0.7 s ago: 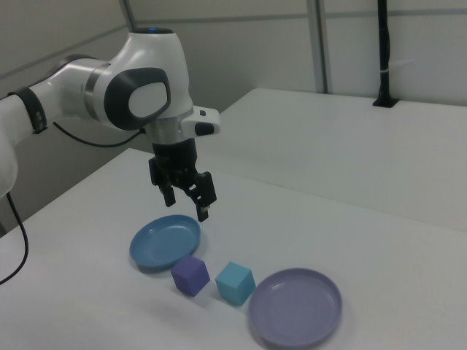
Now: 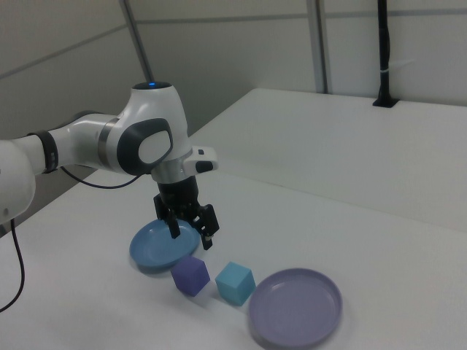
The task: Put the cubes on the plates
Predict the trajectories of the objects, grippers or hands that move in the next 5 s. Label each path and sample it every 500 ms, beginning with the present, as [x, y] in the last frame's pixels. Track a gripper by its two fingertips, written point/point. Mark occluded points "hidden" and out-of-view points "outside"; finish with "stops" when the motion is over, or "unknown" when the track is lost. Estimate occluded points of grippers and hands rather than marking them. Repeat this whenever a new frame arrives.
purple cube: [190, 276] [190, 276] [190, 276] [190, 276] [225, 287] [267, 299] [306, 310] [304, 307] stops
gripper: [209, 248]/[180, 238] [200, 265]/[174, 255] [196, 276]/[174, 265] [196, 282]/[177, 272] [206, 261]/[192, 254] [278, 282]/[264, 268] [308, 317]/[294, 301] [306, 309]/[285, 287] [268, 271]/[245, 253] [234, 264]/[208, 253] [233, 276]/[207, 265]

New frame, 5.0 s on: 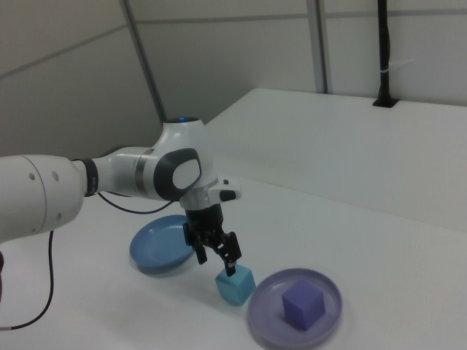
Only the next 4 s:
light blue cube: [236, 284] [236, 284] [230, 274] [219, 257] [200, 249] [174, 247] [163, 246] stops
gripper: [232, 275]/[206, 264] [239, 286]/[213, 275] [245, 294]/[223, 284] [237, 275]/[220, 267] [196, 247]/[181, 241] [163, 249]/[150, 243] [167, 236]/[148, 227] [173, 217]/[150, 208] [226, 229]/[201, 215]

